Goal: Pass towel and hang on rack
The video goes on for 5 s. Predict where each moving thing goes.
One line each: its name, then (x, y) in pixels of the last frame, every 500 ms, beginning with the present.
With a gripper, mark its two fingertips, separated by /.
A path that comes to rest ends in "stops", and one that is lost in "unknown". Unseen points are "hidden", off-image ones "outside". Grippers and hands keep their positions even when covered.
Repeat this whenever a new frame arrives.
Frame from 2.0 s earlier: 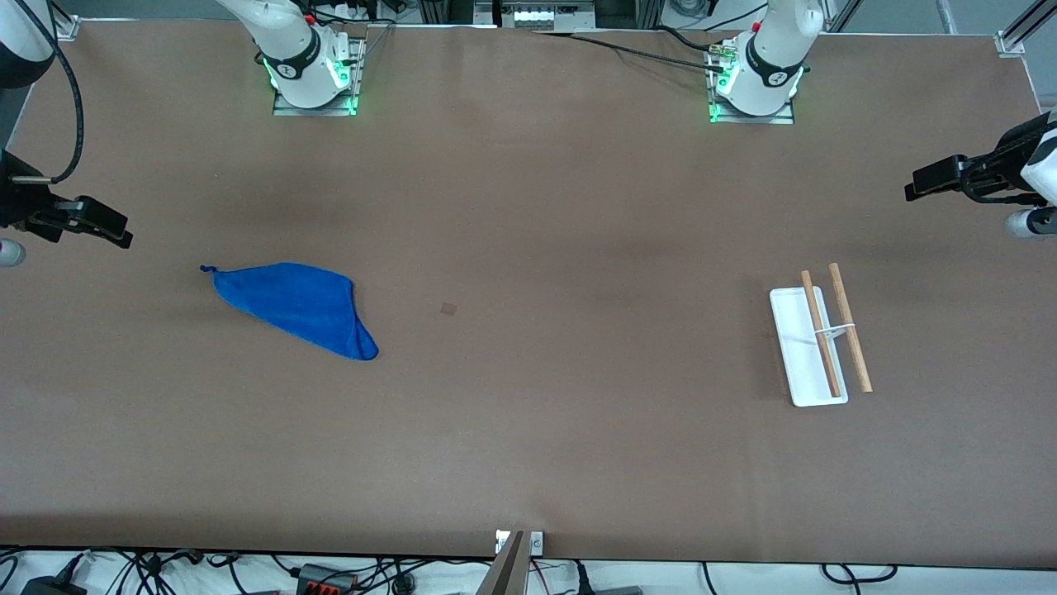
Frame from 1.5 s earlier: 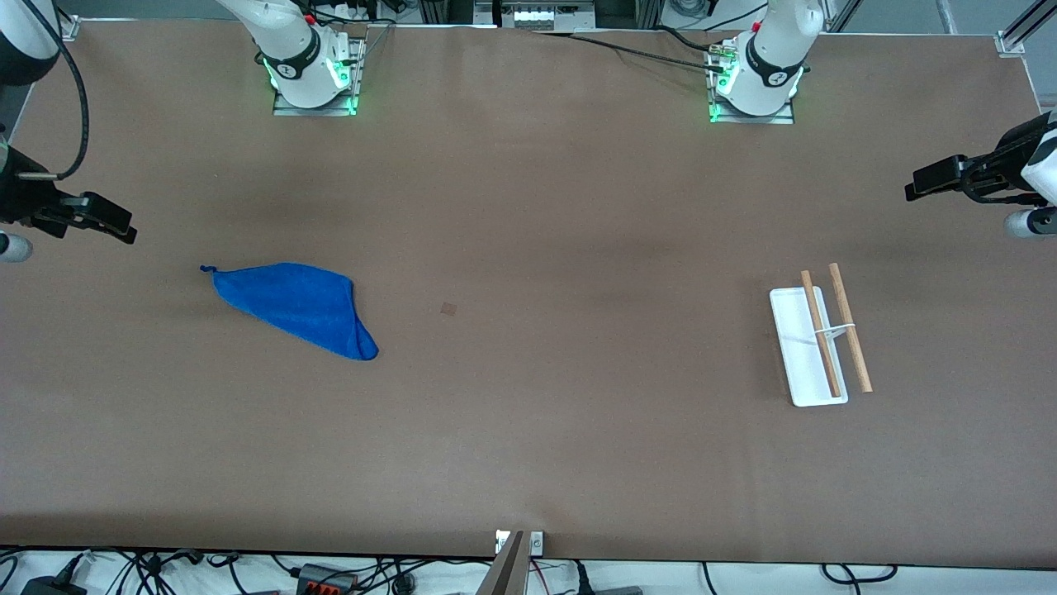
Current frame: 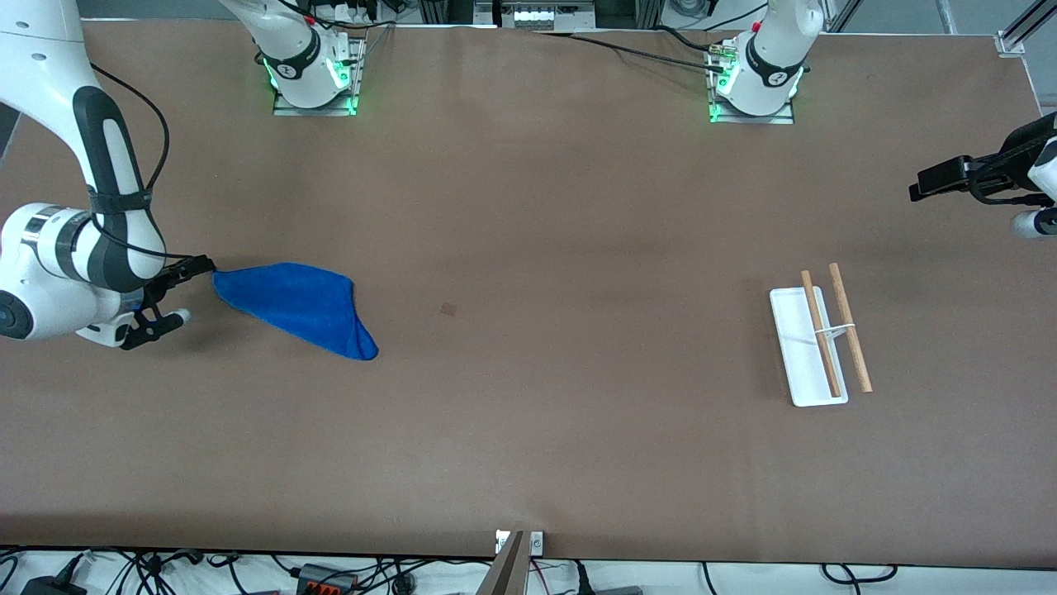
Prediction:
blue towel: (302, 304) (302, 304) (302, 304) (302, 304) (304, 306) (299, 312) (362, 323) (434, 333) (537, 308) (604, 307) (651, 260)
robot's left gripper: (912, 194)/(973, 191) (912, 194)/(974, 191) (912, 194)/(974, 191) (912, 194)/(974, 191) (911, 194)/(971, 192) (911, 194)/(971, 192) (916, 195)/(977, 192) (916, 194)/(975, 191) (909, 205)/(966, 204) (854, 229)/(894, 251) (812, 250)/(831, 298)
robot's right gripper: (171, 281)/(209, 263) (184, 301)/(211, 269) (204, 303)/(223, 266) (211, 295)/(225, 268) (217, 283)/(218, 282) (195, 303)/(195, 303) (240, 329)/(241, 328) (400, 295)/(402, 294) (522, 269)/(523, 268) (639, 229)/(640, 229) (643, 231)/(644, 230)

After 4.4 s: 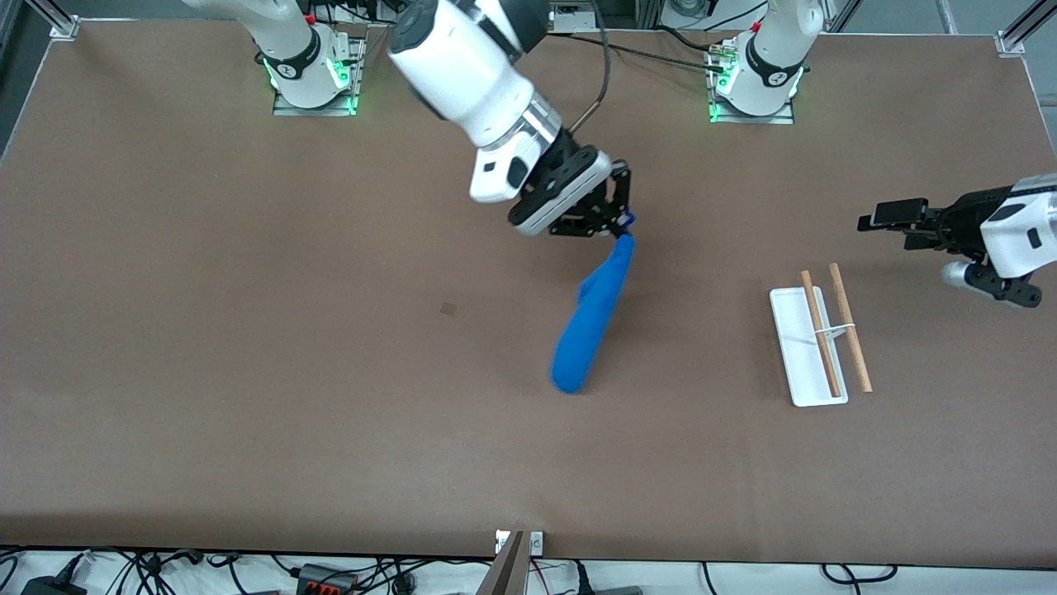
blue towel: (591, 319) (652, 258) (648, 268) (628, 290) (628, 287) (620, 285) (628, 291) (627, 286) (622, 291) stops
robot's left gripper: (860, 225)/(902, 243) (819, 245)/(845, 289) (769, 259)/(768, 311) (716, 259)/(704, 308) (671, 257)/(658, 304) (632, 254)/(621, 301) (637, 271)/(630, 319) (651, 295)/(647, 345) (620, 294)/(616, 343) (603, 297)/(599, 332) (599, 315)/(599, 317)
robot's right gripper: (626, 239)/(627, 238) (641, 233)/(643, 232) (646, 228)/(648, 227) stops

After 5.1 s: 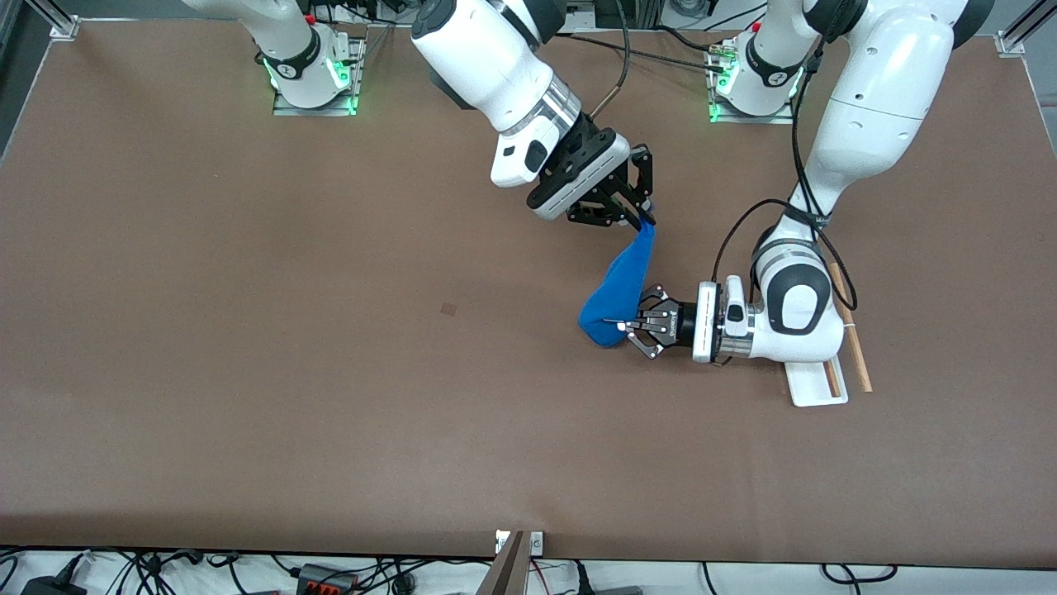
blue towel: (618, 294) (664, 339) (729, 309) (776, 309) (805, 309) (819, 309) (837, 308) (841, 307) (839, 307) stops
robot's left gripper: (603, 315)/(603, 317) (653, 319)/(653, 321) (731, 308)/(731, 310) (787, 307)/(788, 309) (818, 309)/(818, 311) (849, 310)/(849, 312) (883, 305)/(883, 307) (877, 304)/(878, 307) (876, 303)/(876, 308) (879, 299)/(879, 310) (884, 277)/(884, 319)
robot's right gripper: (644, 230)/(652, 224) (592, 258)/(638, 226) (466, 300)/(521, 279) (326, 318)/(384, 312) (218, 327)/(280, 331) (180, 326)/(243, 332) (181, 327)/(244, 330) (114, 308)/(175, 315) (69, 295)/(133, 301) (72, 263)/(137, 268) (87, 242)/(149, 246)

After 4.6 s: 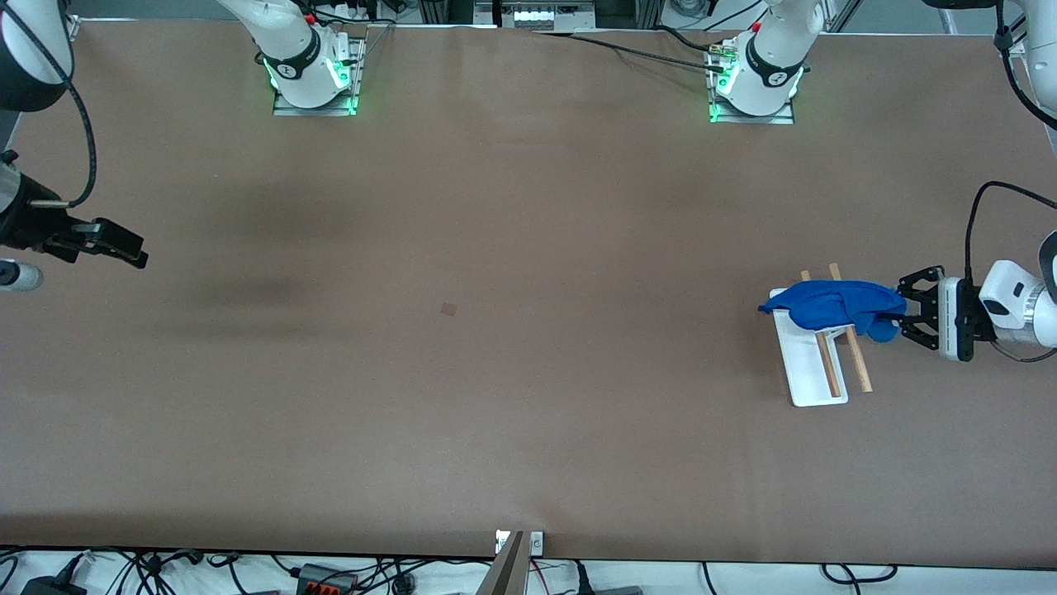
robot's left gripper: (877, 295)/(878, 313) (890, 270)/(888, 317) (914, 258)/(912, 308) (934, 253)/(938, 304) (973, 237)/(988, 291) (962, 238)/(995, 285) (954, 204)/(1011, 232) (925, 199)/(987, 196) (919, 196)/(981, 192) (931, 186)/(993, 174) (913, 191)/(982, 178)
robot's right gripper: (77, 258)/(141, 263) (81, 242)/(144, 246) (66, 237)/(132, 238) (61, 235)/(128, 237) (54, 232)/(120, 235) (61, 228)/(126, 230) (64, 226)/(129, 228) (64, 226)/(129, 228) (61, 224)/(126, 226) (70, 224)/(135, 225) (70, 224)/(135, 226)

